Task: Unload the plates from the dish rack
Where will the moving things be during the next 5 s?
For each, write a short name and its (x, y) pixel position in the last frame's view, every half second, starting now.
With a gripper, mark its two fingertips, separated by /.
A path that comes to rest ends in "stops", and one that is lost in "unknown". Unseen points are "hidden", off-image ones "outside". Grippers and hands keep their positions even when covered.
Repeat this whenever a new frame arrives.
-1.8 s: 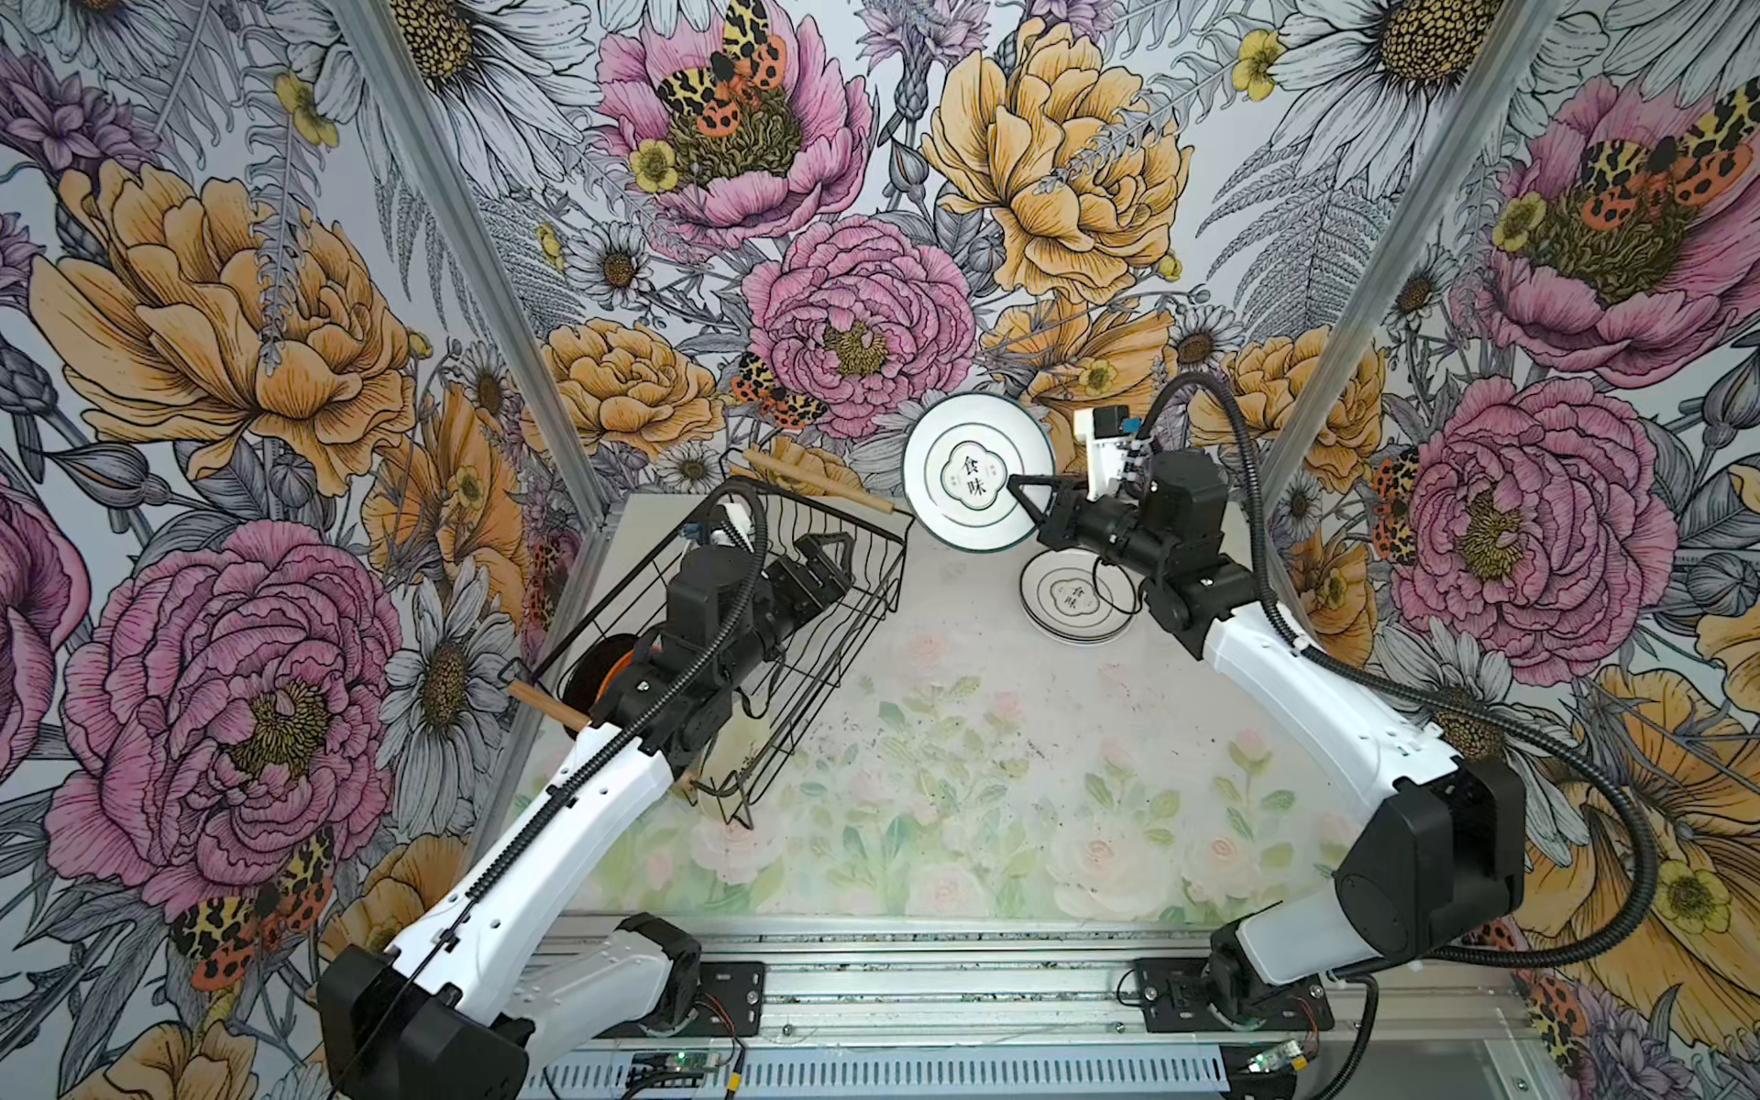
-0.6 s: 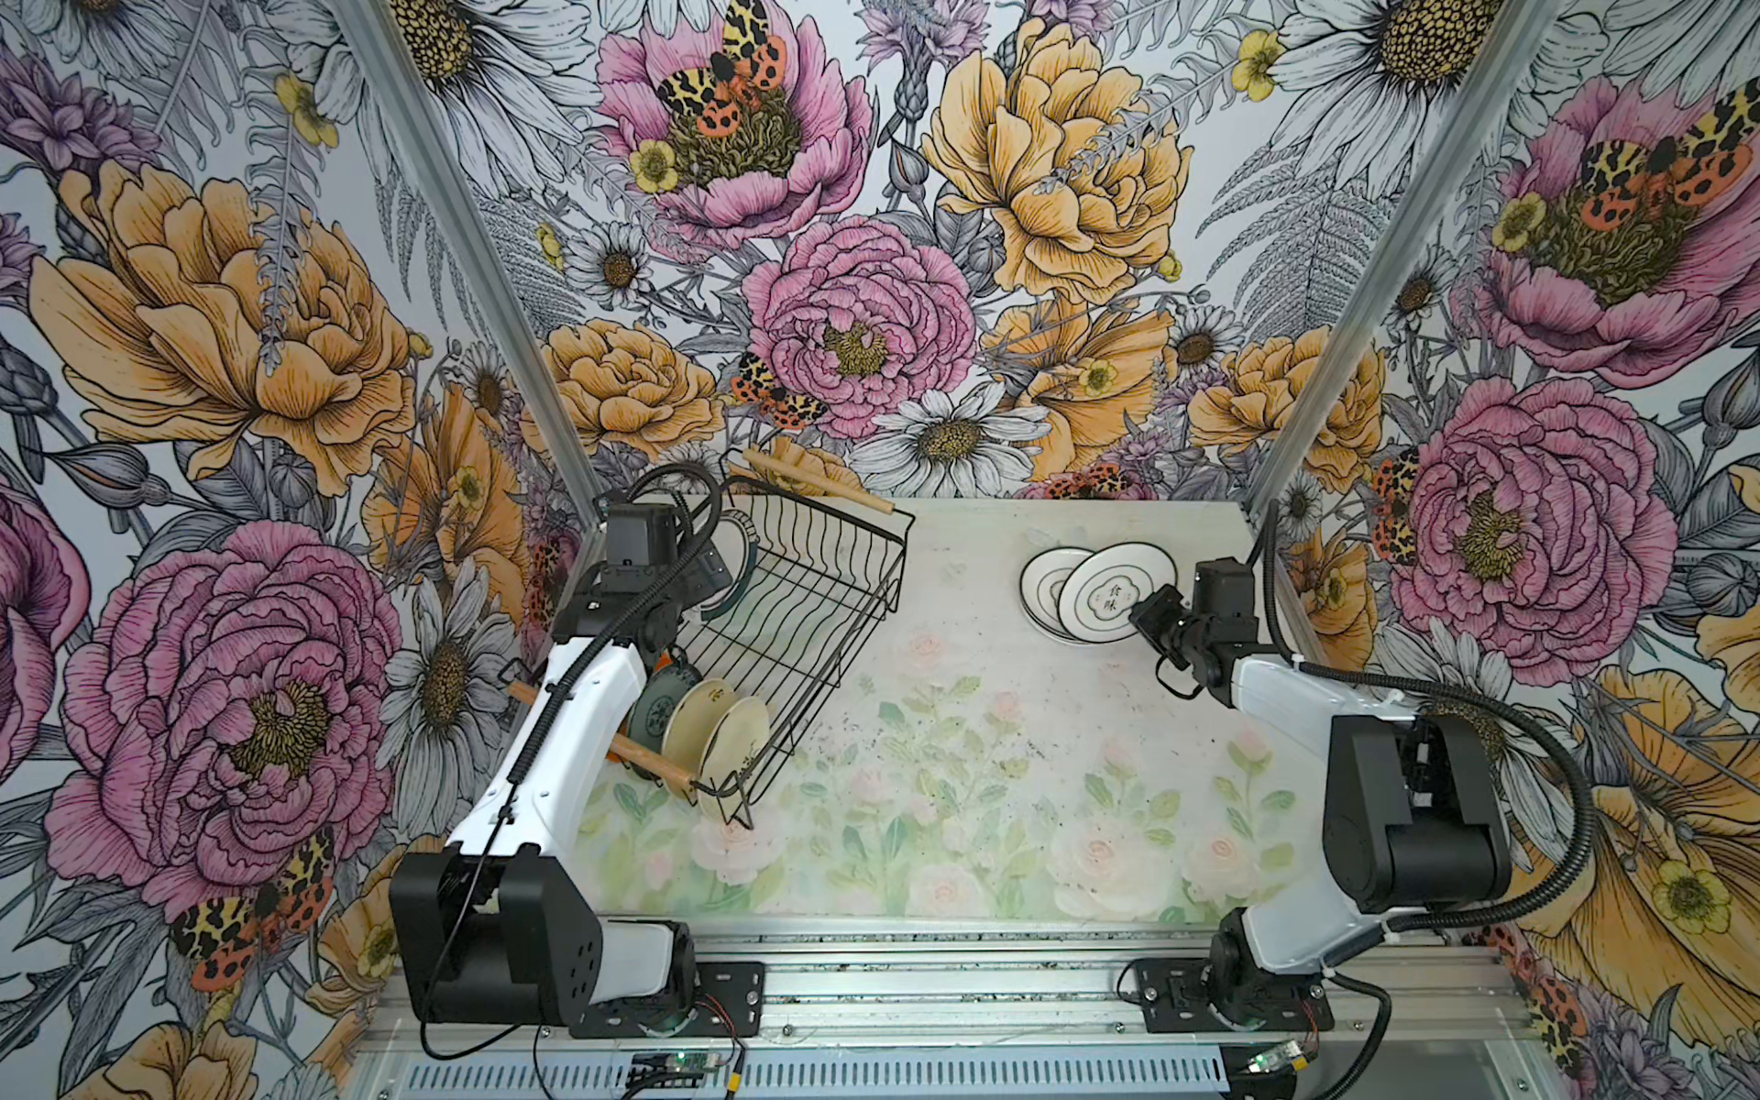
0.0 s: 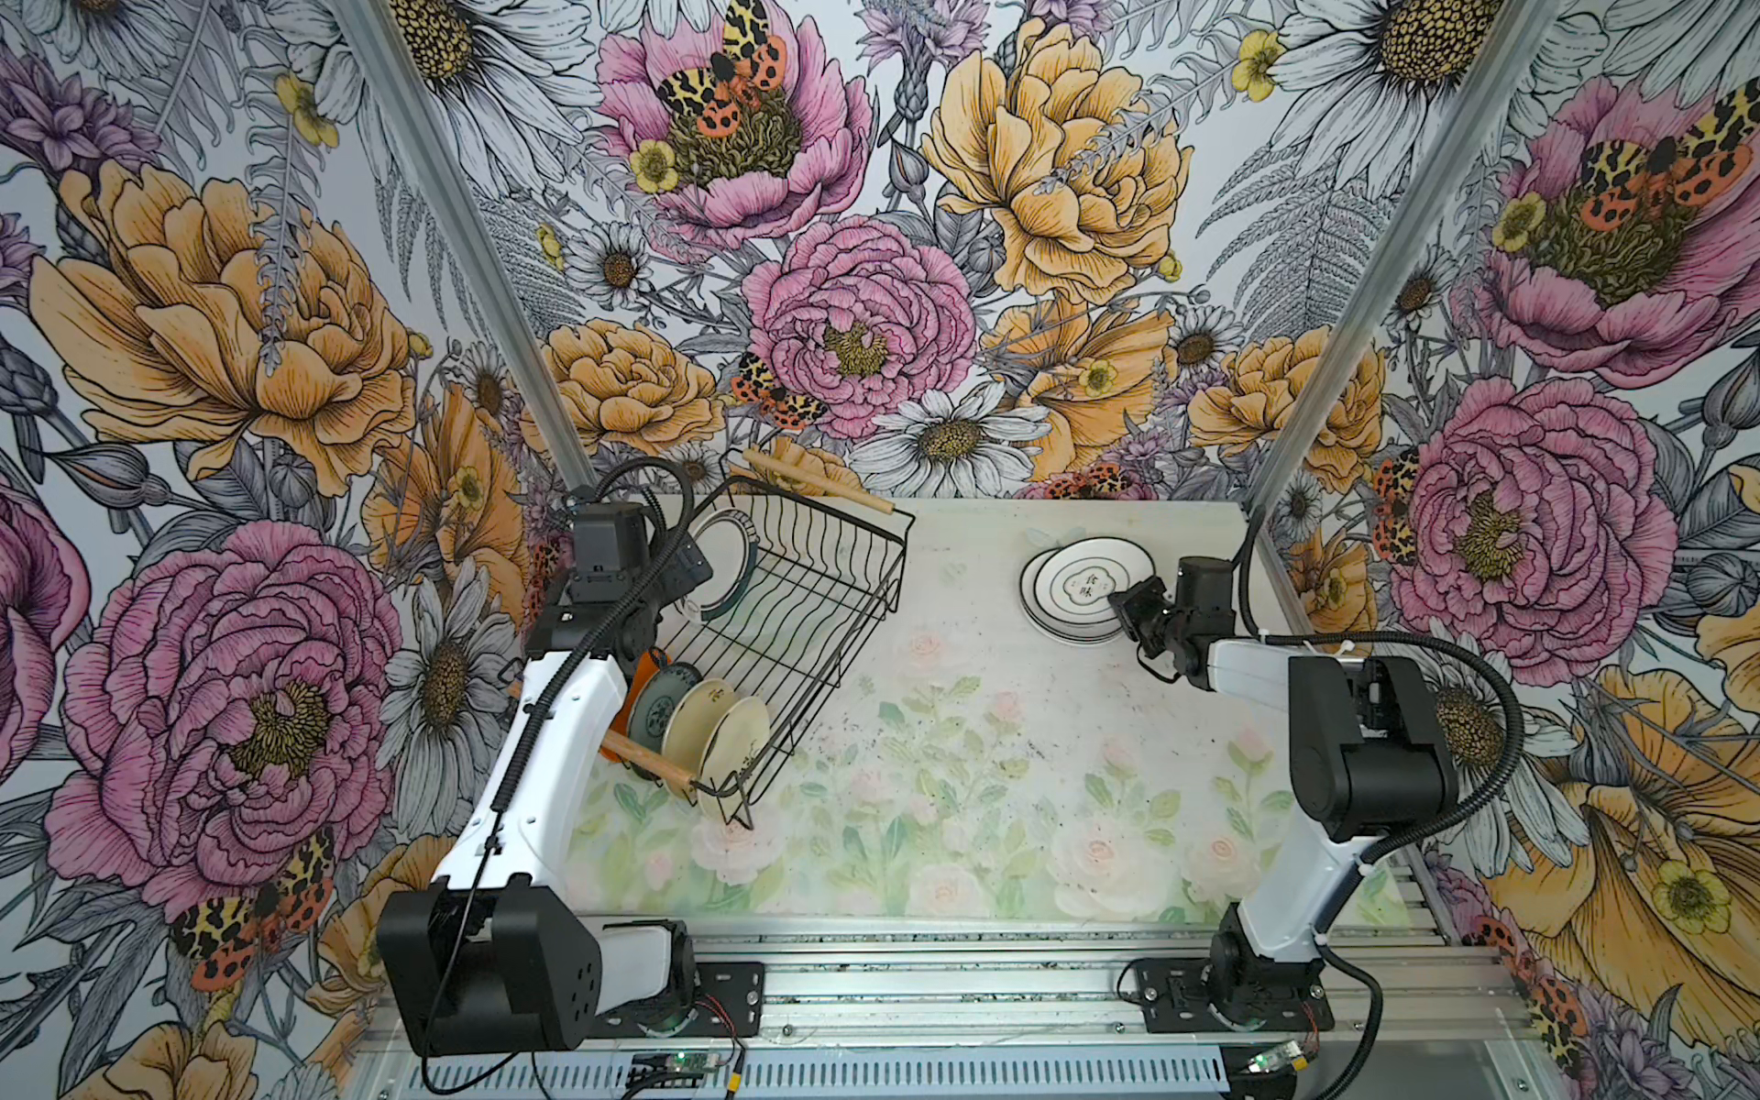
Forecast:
robot's left gripper: (618, 584)/(686, 546) (630, 585)/(697, 548) (633, 585)/(699, 549) (633, 585)/(700, 549) (636, 585)/(702, 549) (640, 585)/(706, 550) (652, 597)/(717, 565) (652, 576)/(720, 558) (664, 573)/(722, 573) (669, 552)/(711, 555) (686, 556)/(706, 559)
robot's right gripper: (1112, 596)/(1114, 599) (1103, 589)/(1108, 599) (1091, 579)/(1107, 601) (1089, 590)/(1115, 614) (1090, 601)/(1123, 625) (1083, 601)/(1121, 626) (1080, 594)/(1135, 626) (1088, 569)/(1145, 600) (1103, 576)/(1160, 607) (1112, 576)/(1170, 607) (1117, 578)/(1175, 609)

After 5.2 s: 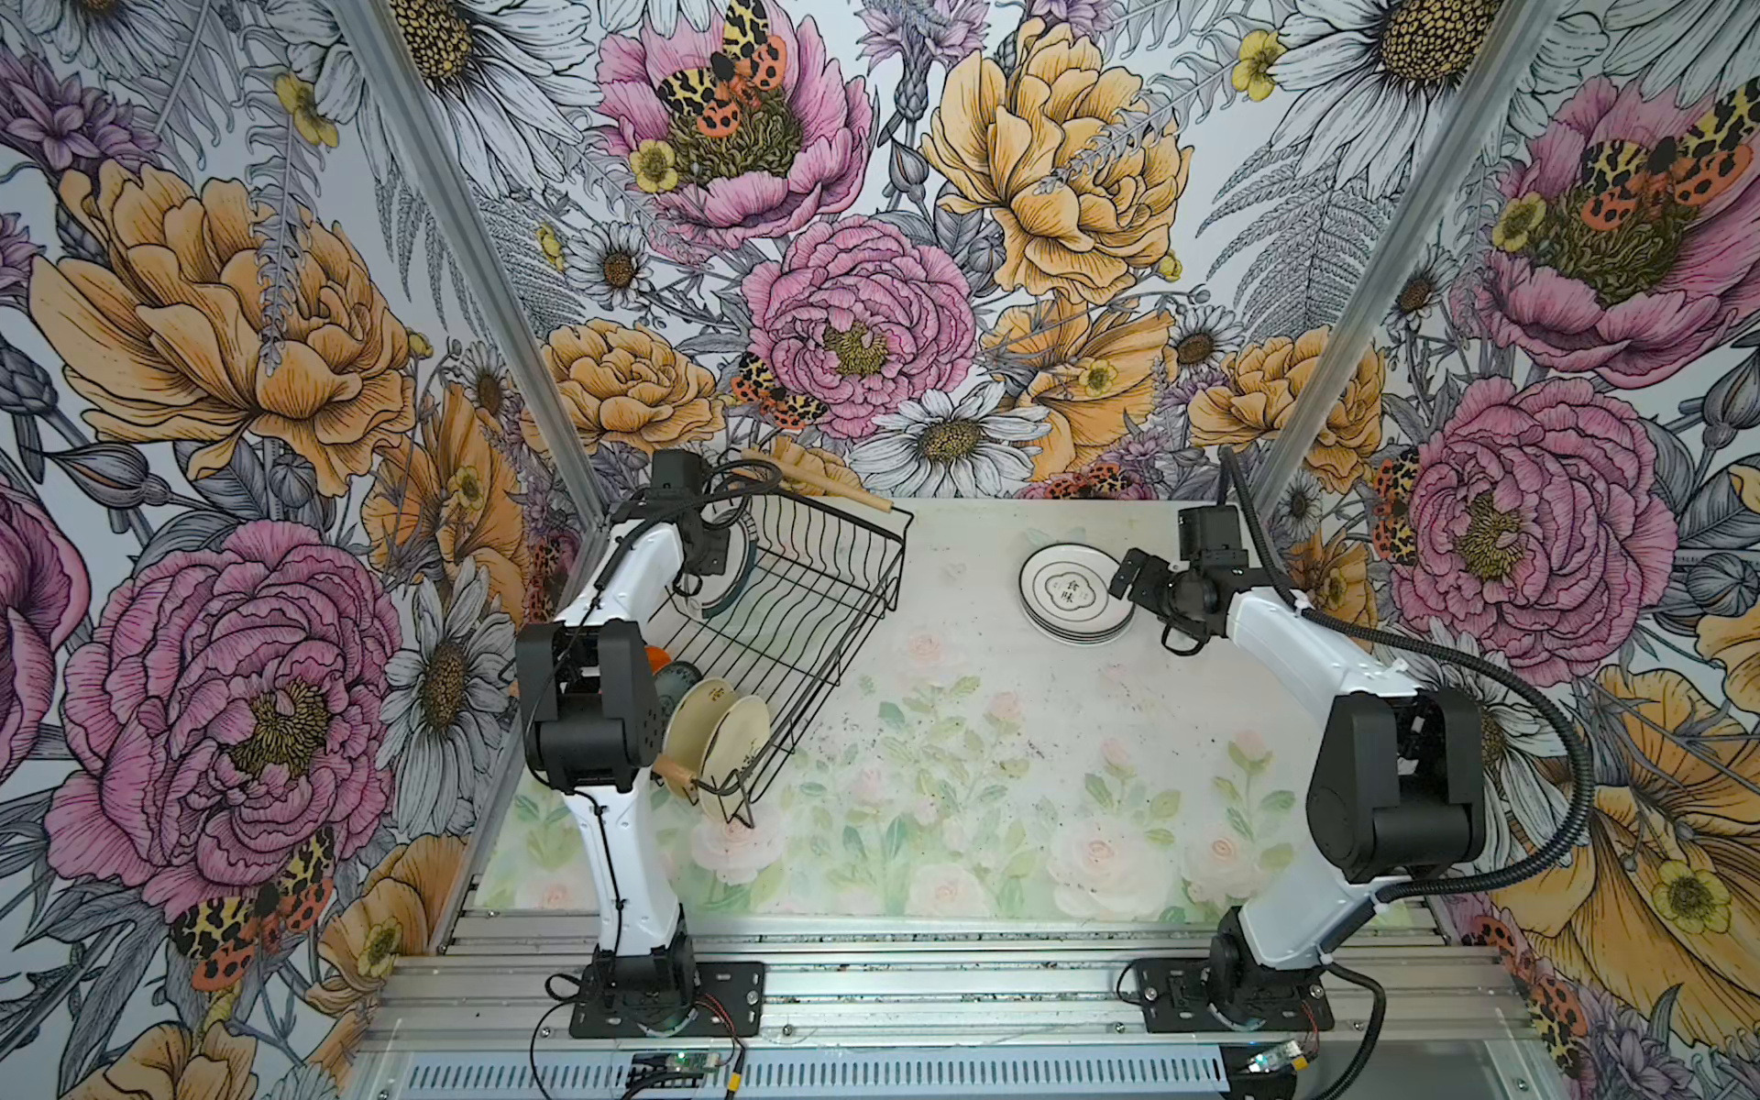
white plate with green rim: (718, 566) (712, 564) (704, 553) (704, 509) (789, 544) (874, 563) (941, 566) (951, 566) (958, 564) (967, 543) (985, 486)
robot's left gripper: (691, 555)/(704, 557) (685, 556)/(693, 557) (678, 552)/(684, 553) (690, 510)/(696, 510) (749, 512)/(755, 509) (866, 605)/(870, 601) (920, 593)/(923, 589) (931, 589)/(934, 586) (941, 585)/(944, 580) (942, 596)/(959, 574) (908, 596)/(943, 572)
robot's right gripper: (1116, 579)/(1175, 611) (1117, 580)/(1175, 612) (1117, 576)/(1175, 608) (1122, 572)/(1181, 603) (1132, 591)/(1193, 620) (1078, 618)/(1119, 645) (1013, 599)/(1034, 618) (989, 578)/(1001, 590) (991, 569)/(994, 574) (994, 565)/(995, 567) (1018, 493)/(1019, 494)

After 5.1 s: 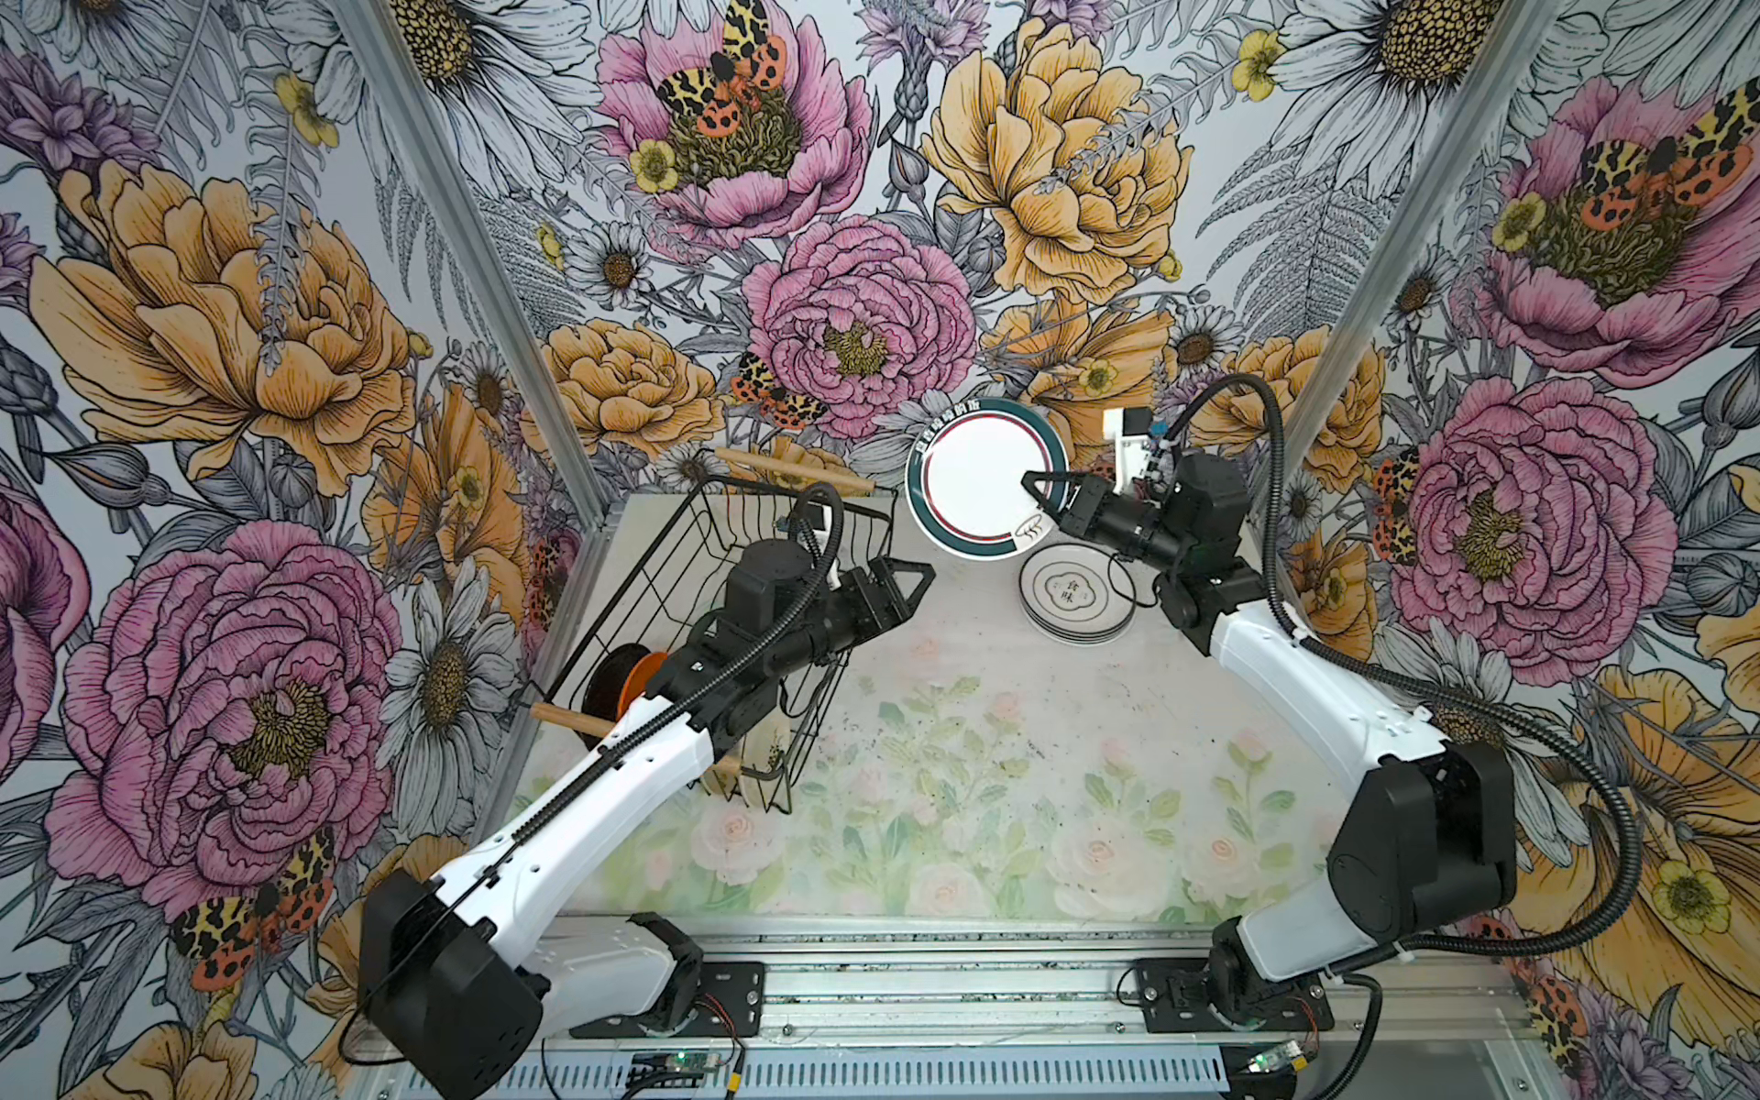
white plate with green rim: (987, 478) (1059, 456) (1103, 522) (1097, 540) (1091, 558) (1086, 573) (1085, 578) (1083, 583) stops
robot's left gripper: (892, 594)/(931, 571) (706, 592)/(764, 553) (652, 608)/(717, 565) (643, 602)/(713, 564) (644, 603)/(715, 568) (645, 603)/(717, 568) (654, 604)/(724, 569) stops
robot's right gripper: (1027, 477)/(1029, 478) (1094, 454)/(1097, 454) (1134, 520)/(1139, 521) (1152, 564)/(1155, 566) (1126, 573)/(1128, 575) (1118, 577)/(1120, 580) (1117, 584)/(1118, 587) (1109, 579)/(1122, 600) (1110, 591)/(1131, 614) stops

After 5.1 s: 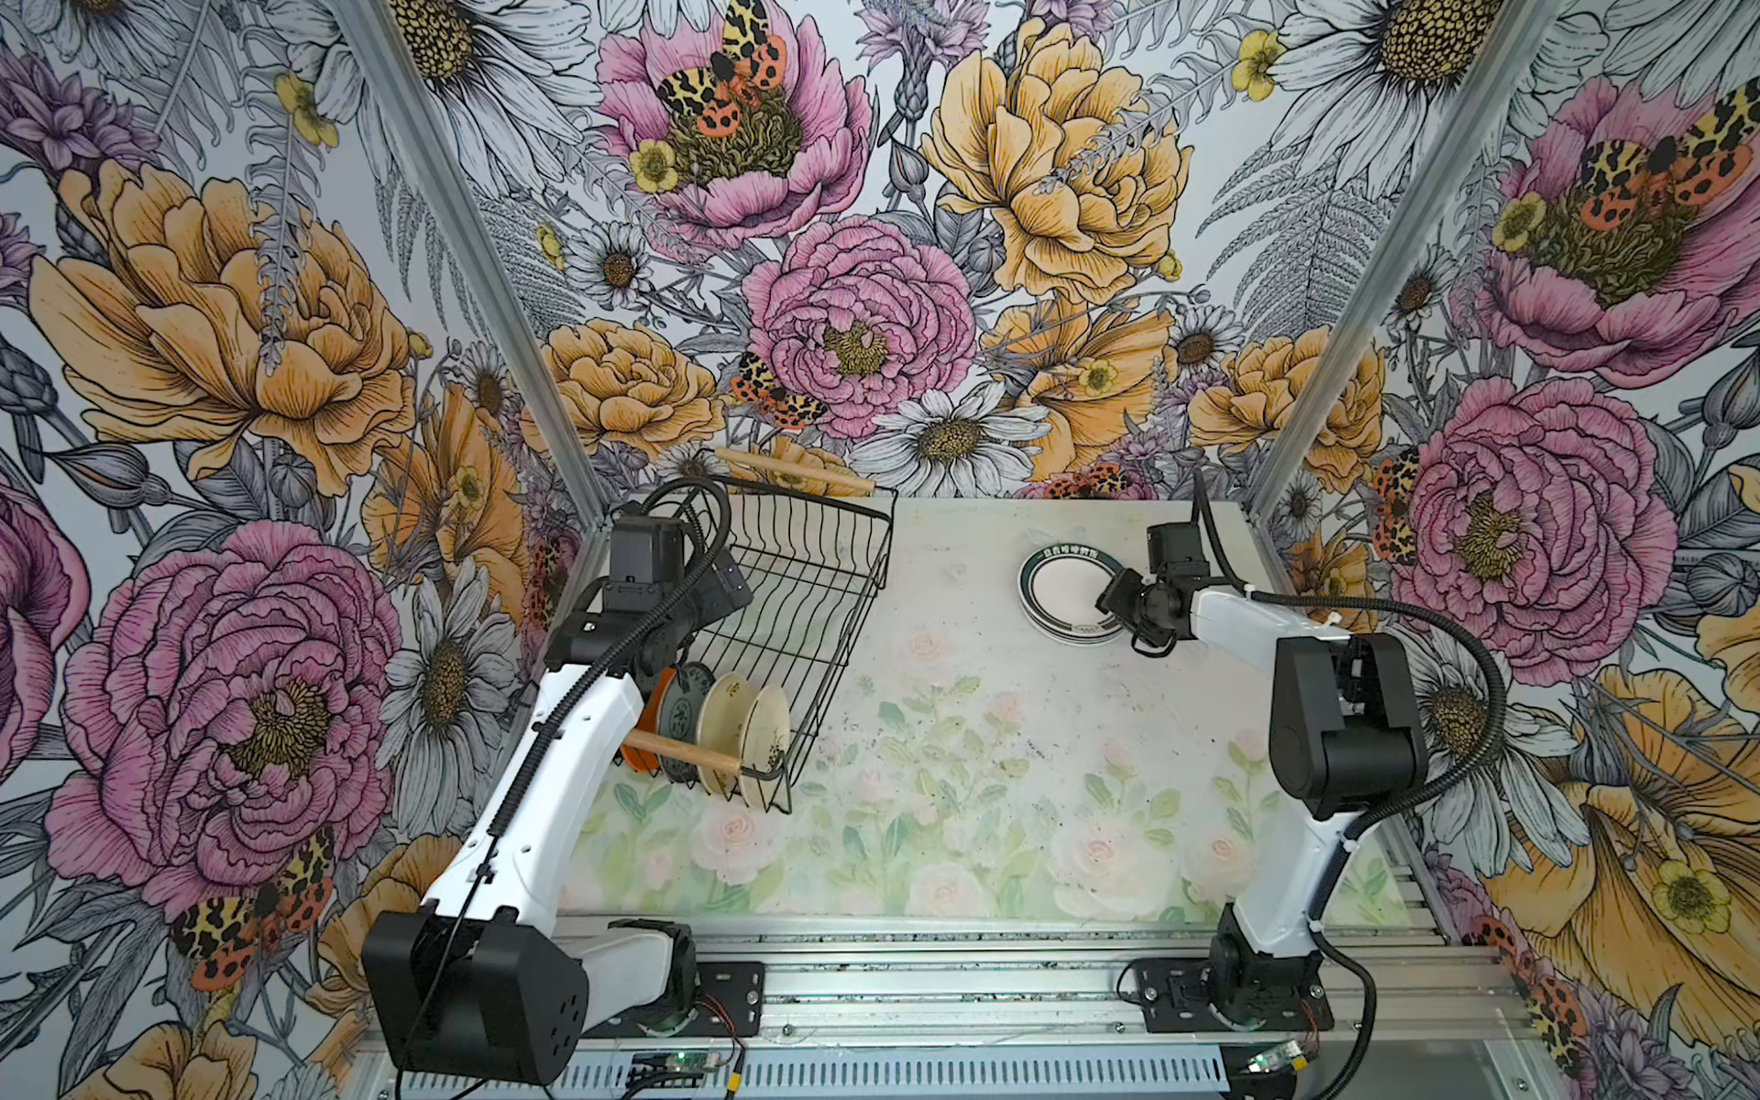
cream plate with dark patch: (765, 731) (765, 731) (765, 731) (765, 731) (765, 731) (765, 731) (765, 731) (767, 726) (765, 690) (687, 536) (756, 542)
robot's left gripper: (663, 605)/(733, 572) (668, 615)/(740, 586) (699, 648)/(778, 637) (721, 700)/(789, 695) (725, 728)/(770, 724) (725, 741)/(753, 739) (733, 743)/(744, 742) (725, 740)/(730, 739) (723, 704)/(727, 704) (642, 575)/(646, 573) (745, 588)/(748, 586)
robot's right gripper: (1100, 599)/(1129, 621) (1097, 600)/(1152, 631) (1110, 576)/(1168, 607) (1114, 601)/(1175, 631) (1118, 610)/(1179, 641) (1119, 618)/(1181, 650) (1120, 621)/(1181, 652) (1121, 617)/(1182, 648) (1121, 617)/(1182, 648) (1125, 611)/(1189, 640) (1131, 616)/(1197, 642)

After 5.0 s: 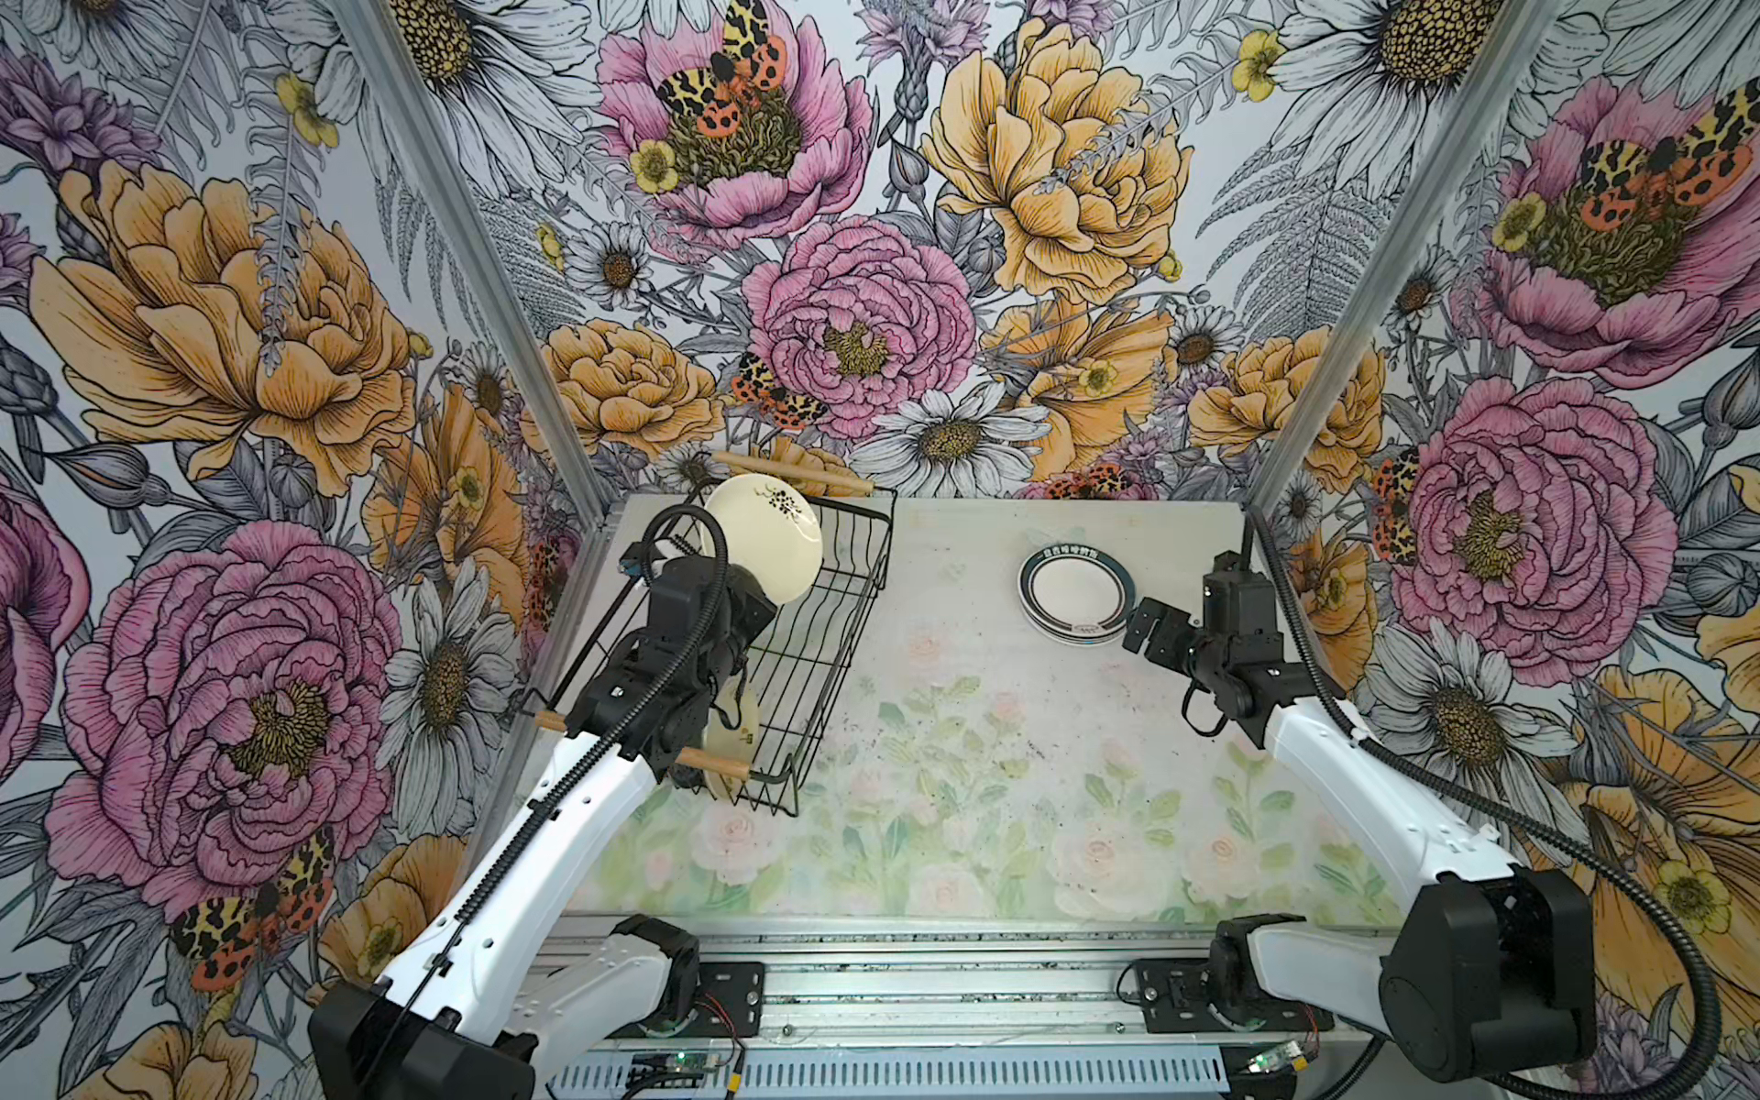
cream plate with dark patch: (756, 542) (854, 532) (963, 542) (990, 564) (995, 563) (994, 548) (1022, 498) (1126, 514) (1151, 652) (1128, 717) (1101, 734)
robot's left gripper: (745, 588)/(748, 586) (858, 572)/(860, 569) (941, 582)/(943, 579) (965, 602)/(967, 599) (973, 603)/(974, 601) (977, 615)/(999, 591) (931, 621)/(985, 592) (737, 618)/(805, 583) (694, 675)/(768, 644) (695, 688)/(768, 662) (704, 690)/(775, 666)
robot's right gripper: (1131, 616)/(1197, 642) (1082, 598)/(1125, 619) (1047, 579)/(1066, 593) (1029, 564)/(1040, 575) (1025, 566)/(1027, 569) (1020, 560)/(1021, 562) (1046, 467)/(1048, 466) (1162, 484)/(1166, 484) (1189, 655)/(1193, 657) (1163, 729)/(1166, 732) (1129, 744)/(1131, 748)

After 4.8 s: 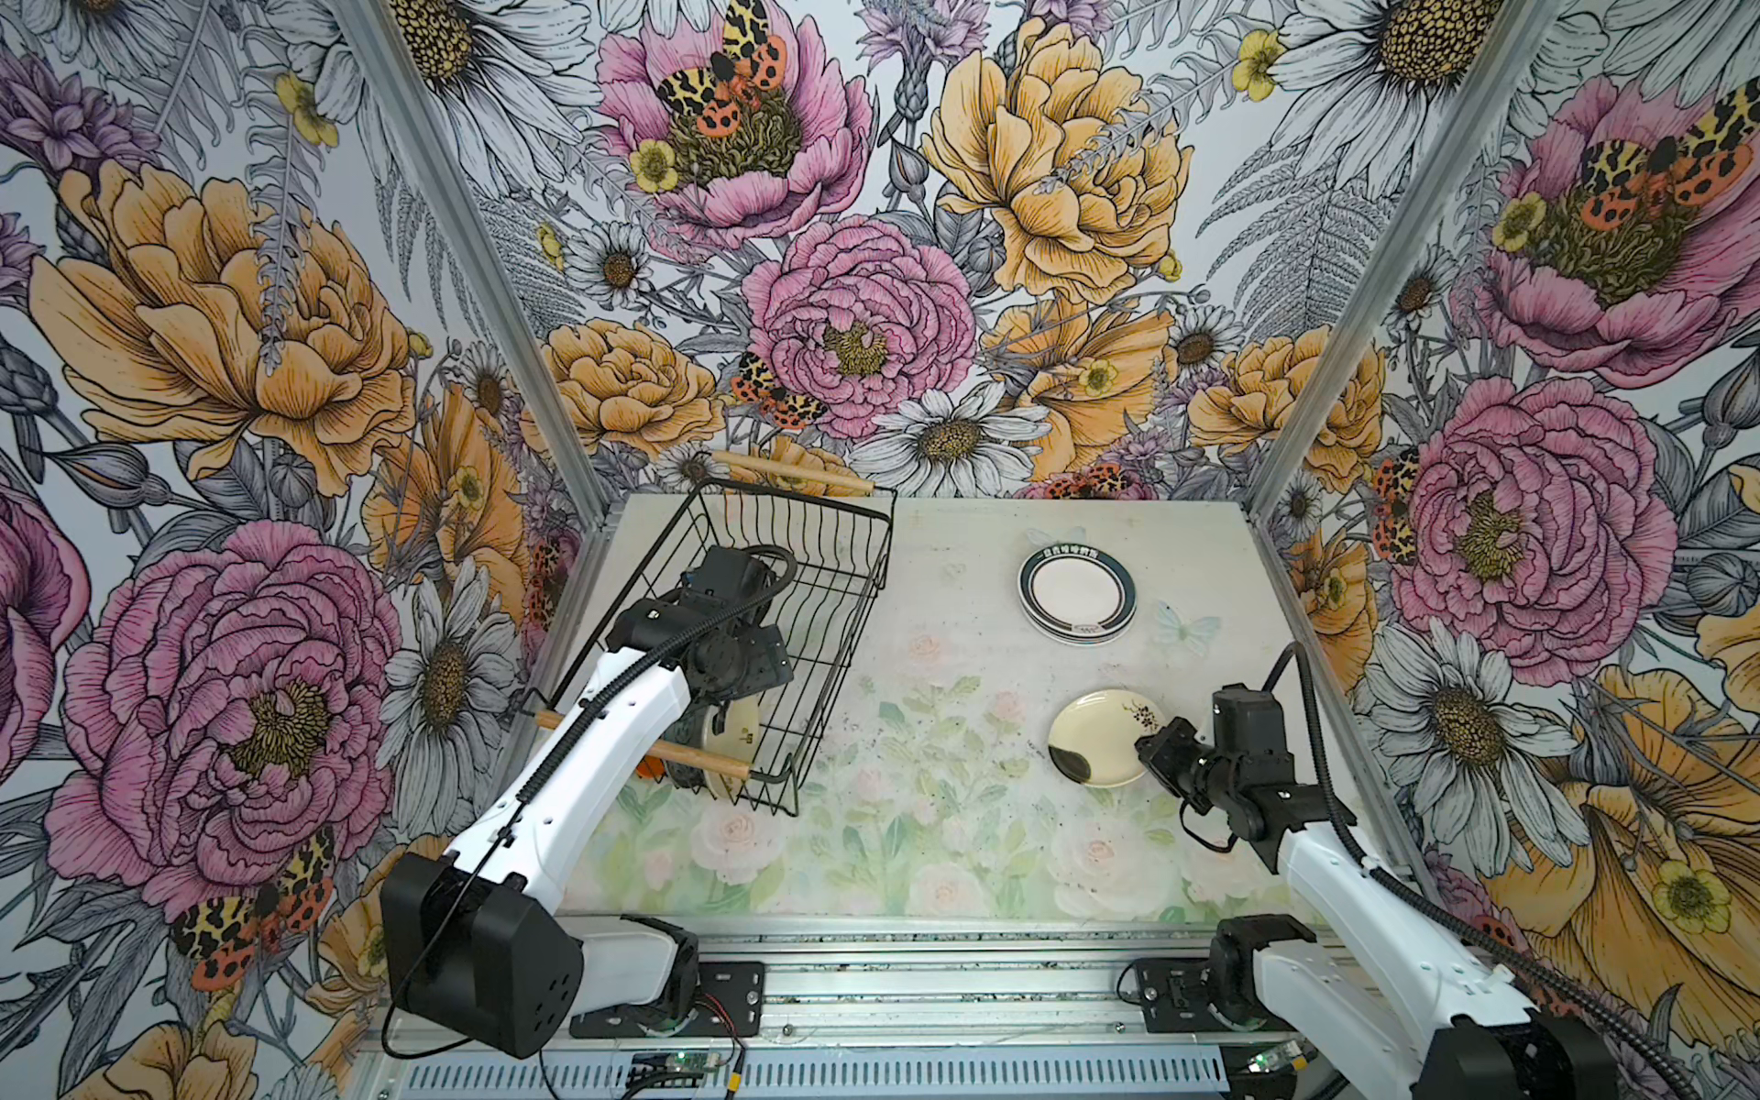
cream plate with dark patch: (1108, 737) (1089, 729) (1073, 723) (1056, 712) stops
robot's left gripper: (702, 692)/(772, 667) (708, 692)/(774, 670) (699, 691)/(765, 668) (697, 693)/(763, 670) (696, 692)/(761, 668) (695, 697)/(760, 674) (697, 710)/(749, 694) (703, 718)/(736, 708) stops
robot's right gripper: (1139, 743)/(1142, 746) (1119, 740)/(1121, 743) (1100, 734)/(1102, 737) (1083, 720)/(1087, 728) (1077, 695)/(1091, 724) (1099, 701)/(1131, 750) (1110, 714)/(1148, 766) (1113, 707)/(1151, 758) stops

